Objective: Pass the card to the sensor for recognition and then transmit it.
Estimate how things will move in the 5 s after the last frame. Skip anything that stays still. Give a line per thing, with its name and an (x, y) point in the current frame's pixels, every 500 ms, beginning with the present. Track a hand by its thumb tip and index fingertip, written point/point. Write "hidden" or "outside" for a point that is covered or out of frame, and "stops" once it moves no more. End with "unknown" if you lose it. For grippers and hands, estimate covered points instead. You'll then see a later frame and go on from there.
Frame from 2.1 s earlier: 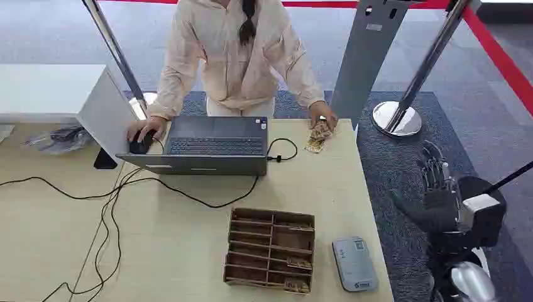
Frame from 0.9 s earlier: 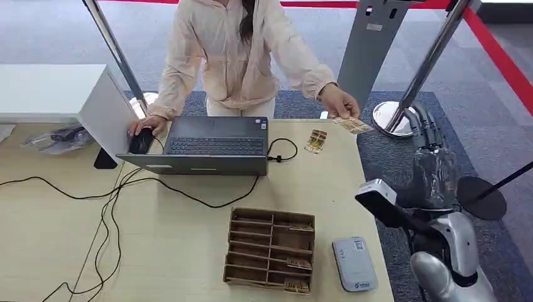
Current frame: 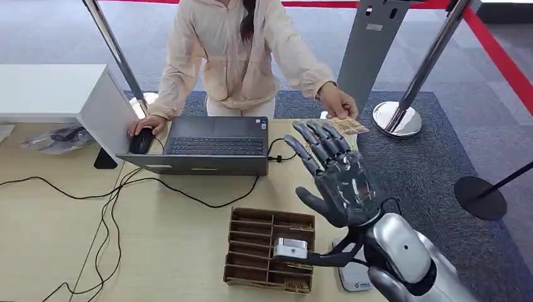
gold printed card: (348, 126) (346, 123) (343, 122) (343, 121) (340, 120) (340, 120) hidden hidden hidden hidden (337, 114)
robot hand: (297, 190)/(285, 137) (284, 189)/(266, 137) (289, 172)/(274, 119) (285, 164)/(271, 111) (285, 160)/(271, 108) (291, 154)/(279, 102) (299, 151)/(289, 101) (306, 148)/(298, 99) (314, 141)/(309, 103) (322, 132)/(320, 111) (333, 119)/(334, 110)
human hand on the right: (343, 117)/(351, 119) (341, 114)/(350, 116) (340, 113)/(349, 115) (339, 113)/(348, 115) (338, 113)/(347, 114) (336, 113)/(345, 114) (331, 113)/(340, 115) (325, 114)/(334, 115) (324, 115)/(334, 116) (325, 117)/(337, 116) (309, 110)/(316, 111)

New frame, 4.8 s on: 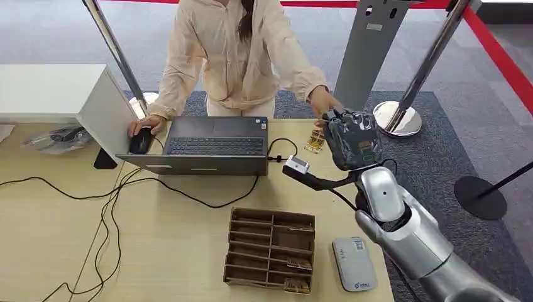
gold printed card: (335, 122) (341, 103) (375, 95) (399, 123) (396, 176) (392, 220) (392, 235) (387, 227) (387, 224) (379, 239) (371, 248)
robot hand: (326, 127)/(326, 116) (344, 108)/(345, 100) (383, 102)/(387, 96) (408, 131)/(411, 124) (403, 182)/(406, 174) (395, 225)/(400, 215) (394, 239)/(399, 230) (390, 230)/(395, 222) (390, 227)/(395, 219) (381, 240)/(386, 233) (372, 248)/(377, 240)
human hand on the right: (326, 118)/(338, 117) (284, 96)/(283, 102) (258, 99)/(256, 107) (251, 106)/(252, 115) (249, 110)/(250, 118) stops

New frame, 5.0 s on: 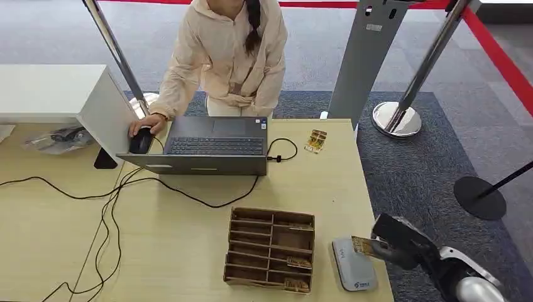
gold printed card: (371, 248) (372, 227) (375, 221) (367, 236) (364, 223) (372, 185) (392, 122) (371, 91) (331, 88) (302, 88) (299, 100)
robot hand: (372, 248)/(377, 240) (375, 226)/(378, 219) (379, 220)/(382, 212) (370, 235)/(373, 227) (367, 222)/(371, 214) (376, 185)/(381, 177) (401, 124)/(406, 116) (381, 95)/(385, 86) (339, 93)/(343, 83) (308, 94)/(310, 84) (303, 107)/(305, 97)
human hand on the right: (247, 113)/(247, 120) (247, 113)/(247, 120) (247, 113)/(247, 120) (247, 113)/(247, 120) (247, 113)/(247, 120) (247, 113)/(247, 120) (247, 113)/(247, 120) (255, 92)/(248, 102) (275, 80)/(272, 98) (292, 78)/(297, 101) (292, 94)/(295, 106)

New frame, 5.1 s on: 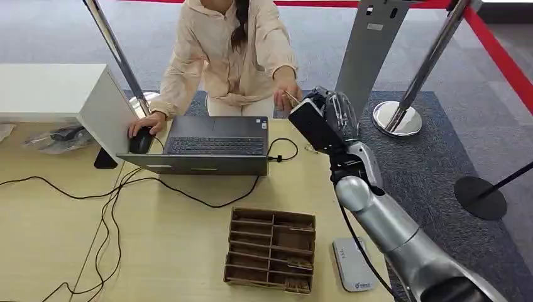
gold printed card: (298, 103) hidden (313, 137) stops
robot hand: (302, 109)/(304, 100) (288, 118)/(321, 67) (294, 93)/(338, 31) (328, 143)/(371, 71) (328, 172)/(363, 101) (319, 195)/(346, 130) (305, 215)/(324, 153) (291, 228)/(307, 165) (275, 240)/(290, 177) (262, 247)/(274, 185) (255, 247)/(268, 185)
human hand on the right: (292, 97)/(294, 108) (307, 118)/(317, 122) (311, 125)/(321, 128) (261, 117)/(262, 123) outside outside outside outside outside outside outside

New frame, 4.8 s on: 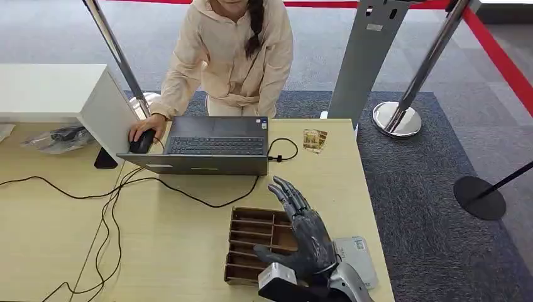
robot hand: (255, 249)/(268, 186) (255, 244)/(268, 184) (258, 244)/(269, 185) (261, 244)/(271, 186) (264, 244)/(272, 187) (269, 244)/(274, 189) (272, 244)/(275, 191) (273, 243)/(276, 191) (275, 241)/(278, 190) (280, 241)/(280, 191) (285, 238)/(281, 198)

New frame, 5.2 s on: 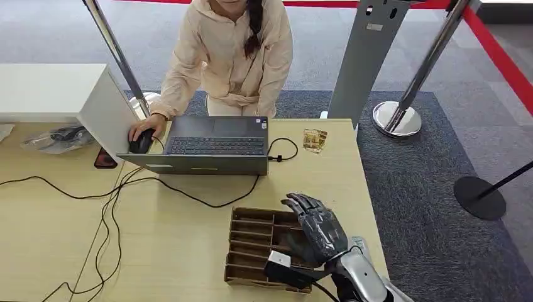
brown printed card: (294, 229) hidden hidden hidden hidden hidden hidden (309, 228) stops
robot hand: (287, 236)/(281, 202) (292, 229)/(290, 223) (293, 229)/(291, 223) (292, 224)/(289, 215) (295, 219)/(288, 200) (302, 222)/(295, 191) (310, 226)/(302, 182) (316, 227)/(307, 176) (321, 225)/(309, 173) (324, 224)/(310, 173) (323, 226)/(309, 185)

